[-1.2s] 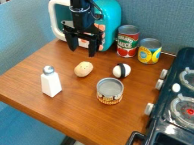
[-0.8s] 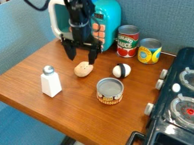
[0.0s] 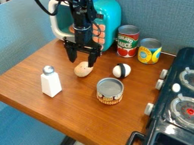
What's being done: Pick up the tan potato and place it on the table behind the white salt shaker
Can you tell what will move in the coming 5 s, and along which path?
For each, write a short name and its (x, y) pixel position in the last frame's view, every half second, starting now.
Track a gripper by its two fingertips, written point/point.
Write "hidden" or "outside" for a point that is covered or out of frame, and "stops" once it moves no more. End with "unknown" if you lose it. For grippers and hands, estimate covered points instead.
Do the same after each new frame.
tan potato: (84, 69) (84, 69) (81, 69) (78, 67) (66, 49) (48, 52) (38, 55) (40, 59) stops
black robot gripper: (72, 62)/(90, 67) (71, 66)/(87, 71) (72, 72)/(86, 75) (71, 72)/(84, 74) (60, 54)/(73, 56) (41, 57)/(54, 59) (31, 60)/(44, 62) (33, 64)/(47, 65) (31, 64)/(49, 66) (28, 48)/(46, 50) (33, 43)/(51, 47)

